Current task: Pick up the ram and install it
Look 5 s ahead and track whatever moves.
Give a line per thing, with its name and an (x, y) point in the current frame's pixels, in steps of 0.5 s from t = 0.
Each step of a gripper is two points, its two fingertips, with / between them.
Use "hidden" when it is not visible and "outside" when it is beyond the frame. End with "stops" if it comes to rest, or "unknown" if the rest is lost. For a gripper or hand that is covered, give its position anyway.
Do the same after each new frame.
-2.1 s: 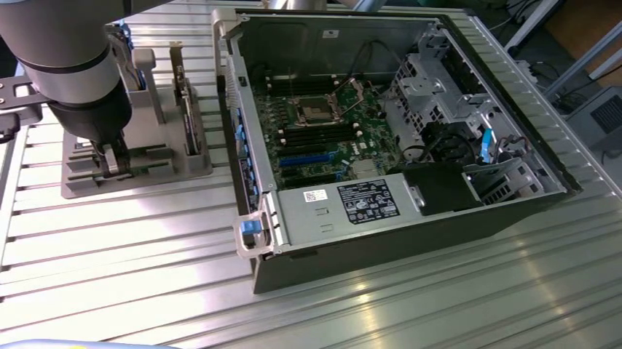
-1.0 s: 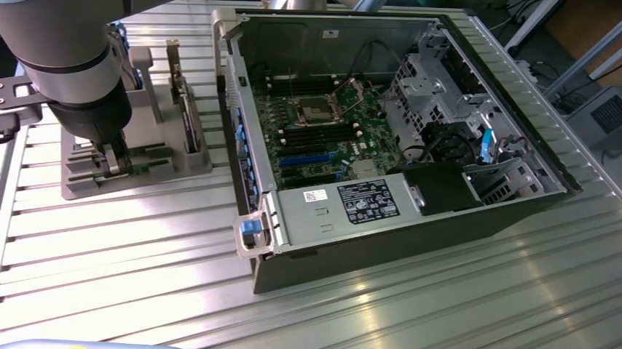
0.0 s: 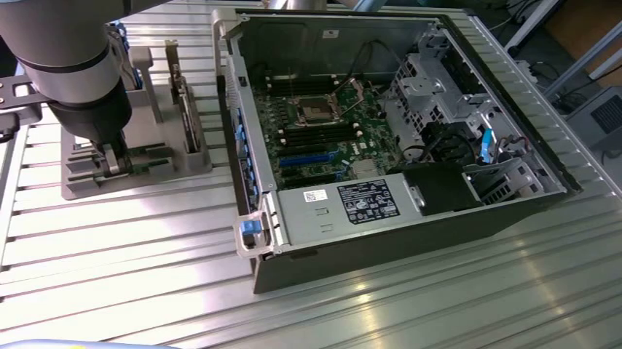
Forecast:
green RAM stick: (119, 171) (117, 169) (116, 168) (114, 165) (112, 162) (109, 158) (106, 154) (103, 149) (101, 145) (98, 141) (93, 134)
black robot gripper: (120, 172)/(119, 168) (118, 169)/(117, 165) (117, 167)/(116, 163) (115, 163)/(114, 160) (113, 159)/(112, 155) (110, 155)/(109, 151) (107, 150)/(106, 146) (105, 145)/(104, 142) (102, 141)/(101, 137) (100, 137)/(99, 133) (97, 130)/(96, 127)

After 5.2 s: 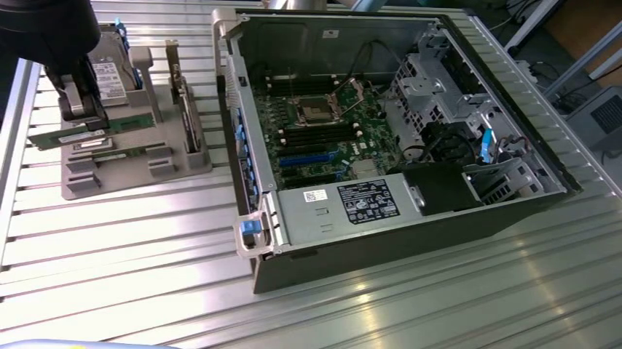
green RAM stick: (91, 131) (88, 125) (85, 121) (82, 117) (80, 113) (78, 109) (75, 105) (72, 100) (69, 95) (65, 90) (62, 83)
black robot gripper: (95, 128)/(94, 124) (92, 122)/(91, 118) (90, 117)/(89, 113) (88, 113)/(87, 109) (86, 109)/(85, 105) (83, 105)/(82, 101) (81, 101)/(80, 97) (78, 95)/(77, 91) (74, 90)/(73, 86) (71, 84)/(70, 80) (68, 77)/(67, 73)

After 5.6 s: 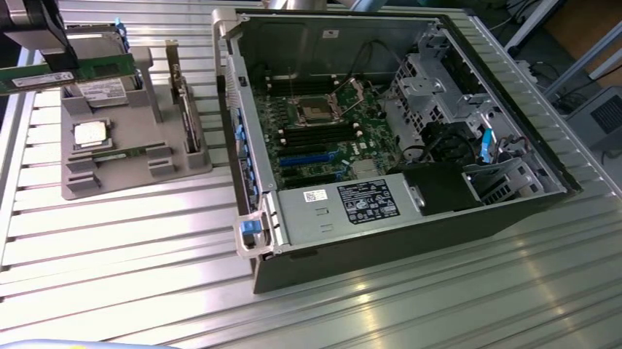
green RAM stick: (57, 75) (53, 68) (49, 61) (44, 52) (39, 44) (34, 35) (29, 27) (27, 18) (26, 9) (24, 0) hidden
black robot gripper: (63, 69)/(62, 65) (59, 62)/(58, 58) (55, 55)/(54, 51) (51, 46)/(50, 42) (46, 37)/(45, 33) (41, 28)/(40, 24) (36, 19)/(35, 15) outside outside outside outside

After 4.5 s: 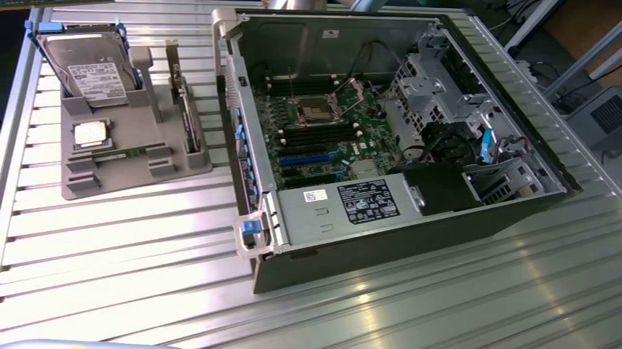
green RAM stick: (24, 0) hidden hidden hidden hidden (74, 0) (86, 9) (101, 16) (118, 22) (145, 28) (173, 33)
black robot gripper: outside outside outside outside outside outside (105, 3)/(104, 0) (116, 8)/(115, 4) (134, 15)/(133, 12) (161, 22)/(160, 18) (189, 28)/(188, 24)

